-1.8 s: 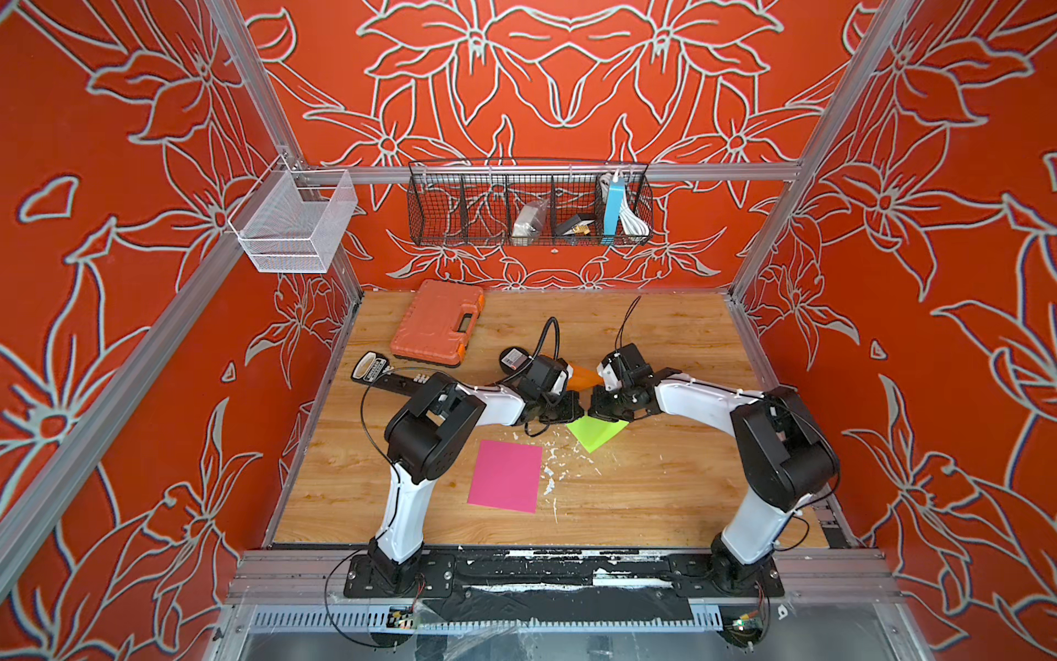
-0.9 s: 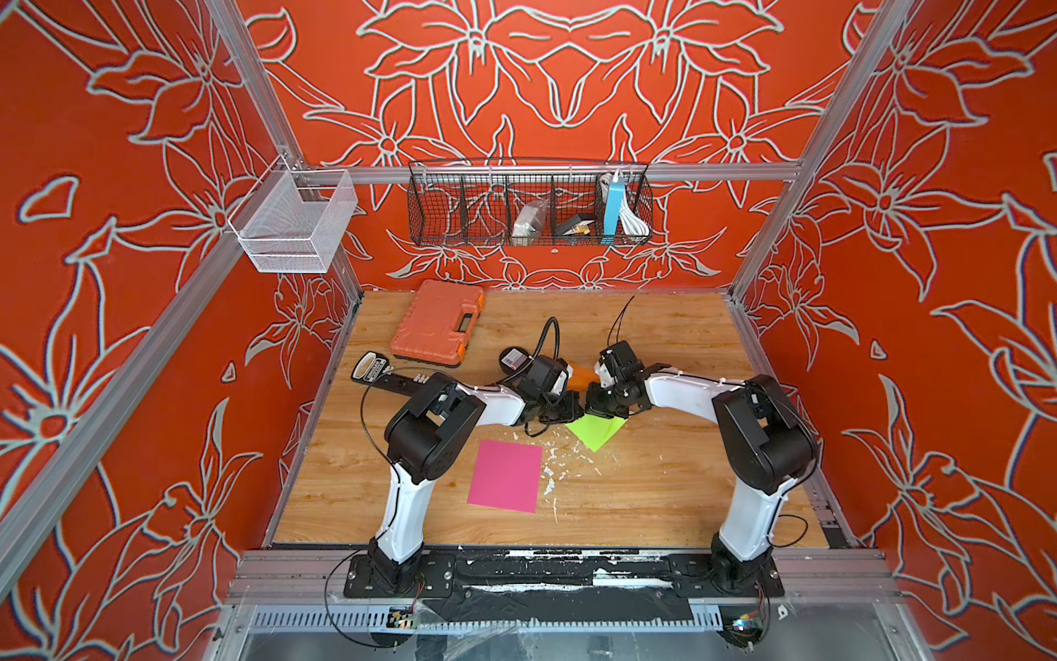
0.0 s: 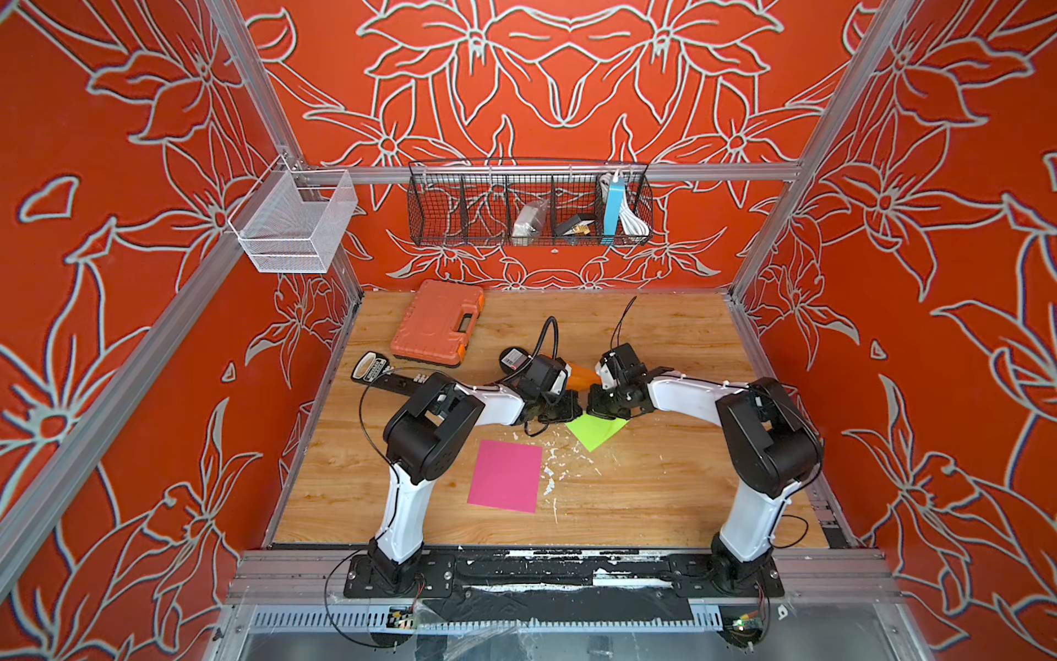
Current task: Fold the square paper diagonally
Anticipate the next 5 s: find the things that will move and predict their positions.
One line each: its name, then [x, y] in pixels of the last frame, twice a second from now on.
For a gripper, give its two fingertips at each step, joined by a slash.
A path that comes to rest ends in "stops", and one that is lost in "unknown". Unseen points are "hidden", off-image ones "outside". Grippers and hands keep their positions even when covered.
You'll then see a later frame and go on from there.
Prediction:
robot's left gripper: [580, 412]/[580, 412] [580, 412]/[580, 412] [580, 412]/[580, 412] [580, 412]/[580, 412] [579, 412]/[579, 412] [567, 408]/[567, 408] [554, 404]/[554, 404] [547, 403]/[547, 403] [544, 402]/[544, 402] [533, 403]/[533, 403] [504, 449]/[509, 448]
robot's right gripper: [590, 411]/[590, 411] [600, 413]/[601, 413] [618, 416]/[618, 416] [627, 417]/[627, 417] [629, 417]/[629, 417] [629, 417]/[629, 417] [629, 417]/[629, 417] [629, 416]/[629, 417] [639, 412]/[640, 412] [635, 409]/[635, 409] [613, 419]/[617, 420]

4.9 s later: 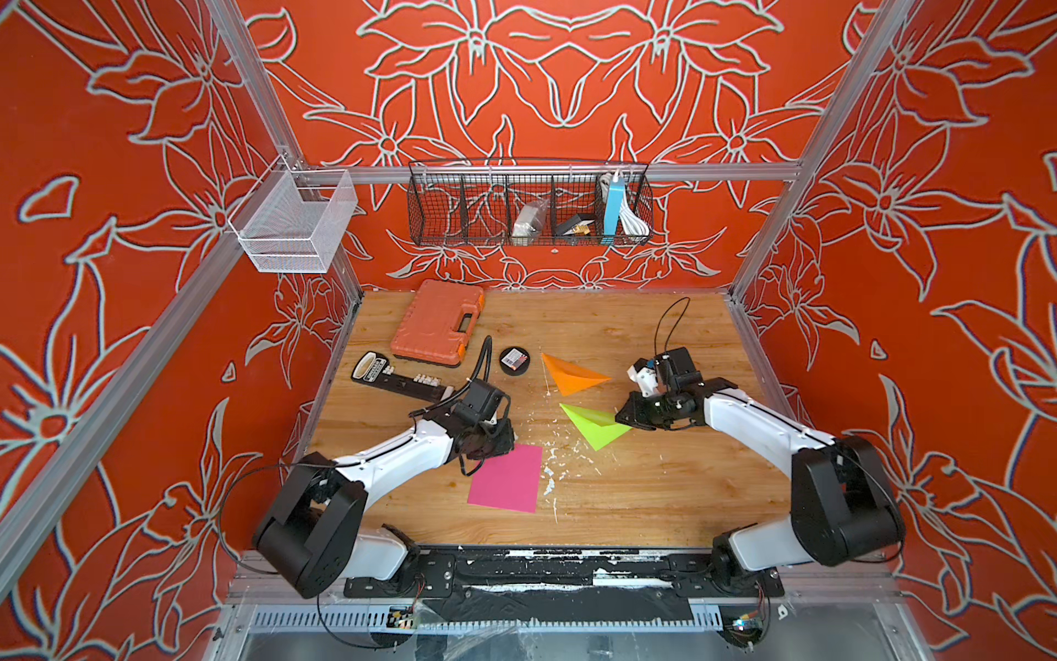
lime green paper: [600, 425] [600, 425] [606, 411] [617, 385] stops
pink paper: [505, 474] [505, 474] [514, 472] [529, 466] [556, 456] [566, 456] [566, 457] [566, 456] [570, 456] [576, 456] [581, 456]
robot's left gripper: [508, 444]/[512, 443] [495, 462]/[503, 460] [501, 467]/[509, 465] [520, 458]/[527, 457] [551, 441]/[557, 441] [556, 445]/[567, 445] [530, 447]/[547, 446] [527, 460]/[545, 460] [538, 461]/[554, 462] [544, 458]/[558, 459] [547, 454]/[560, 456]
robot's right gripper: [616, 418]/[620, 419] [602, 420]/[606, 421] [609, 427]/[609, 427] [621, 389]/[621, 389] [629, 390]/[637, 391] [622, 421]/[643, 425] [605, 433]/[625, 436] [594, 438]/[613, 440] [592, 434]/[612, 435] [585, 438]/[604, 440] [593, 440]/[615, 441]

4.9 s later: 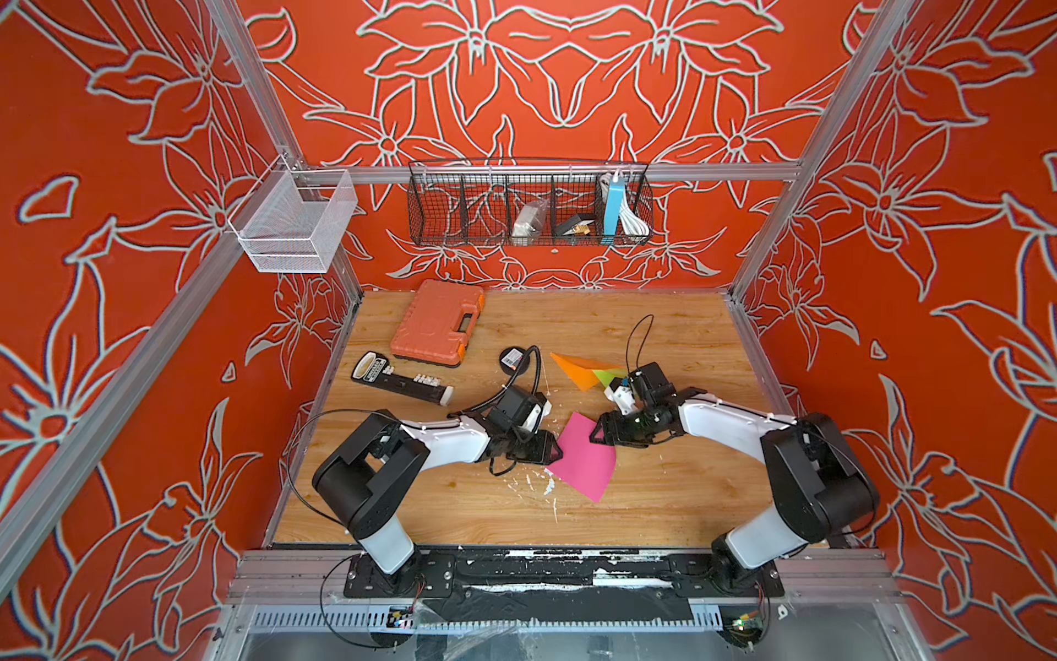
robot's right gripper: [591, 439]/[612, 441] [600, 439]/[624, 440] [603, 432]/[625, 433] [600, 437]/[620, 439] [588, 431]/[606, 436] [576, 437]/[593, 444] [573, 427]/[590, 436] [576, 422]/[594, 431] [578, 419]/[596, 427] [575, 422]/[593, 431] [570, 424]/[587, 434]

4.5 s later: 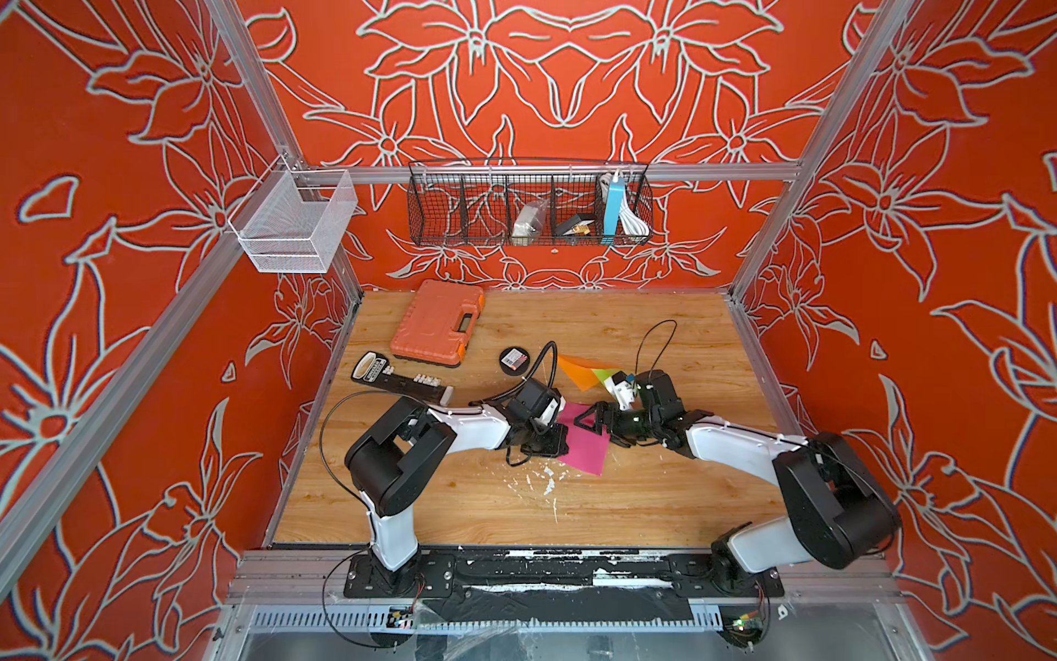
pink paper: [580, 436] [578, 436] [577, 436] [579, 436] [581, 436] [582, 438] [587, 439] [596, 441] [602, 445] stops
robot's right gripper: [575, 422]/[593, 431] [570, 424]/[587, 434] [579, 419]/[593, 425] [588, 420]/[602, 423] [592, 423]/[606, 426] [600, 415]/[605, 416] [609, 416]/[609, 416] [618, 420]/[618, 420] [621, 421]/[622, 421] [617, 426]/[617, 426] [611, 430]/[611, 430]

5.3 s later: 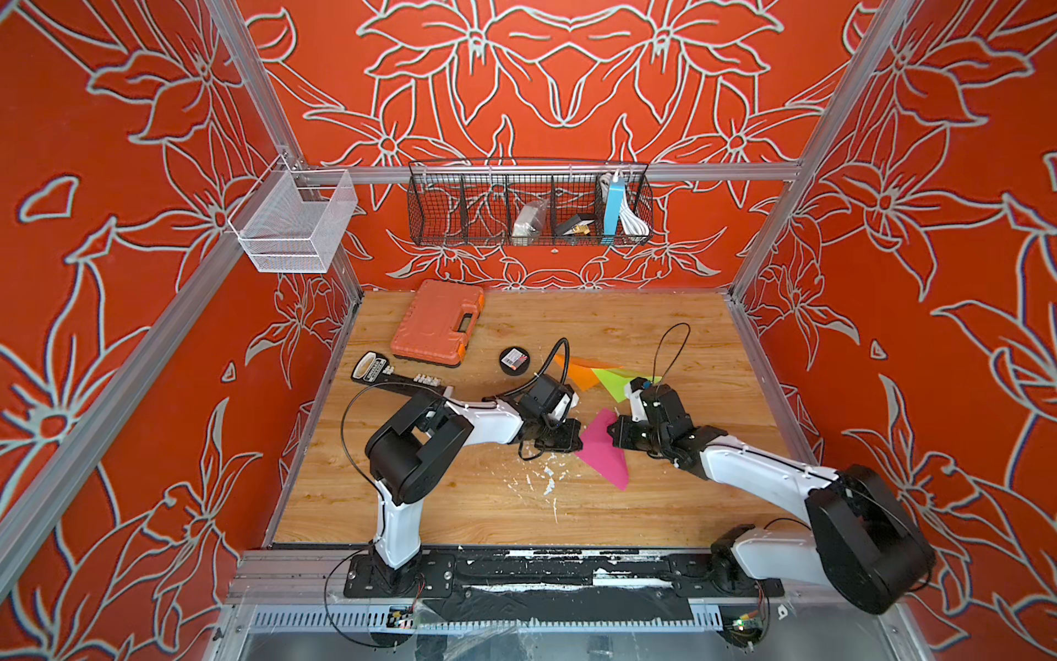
robot's right gripper: [607, 429]/[608, 429] [597, 435]/[598, 435] [590, 432]/[592, 432] [584, 433]/[586, 434] stops

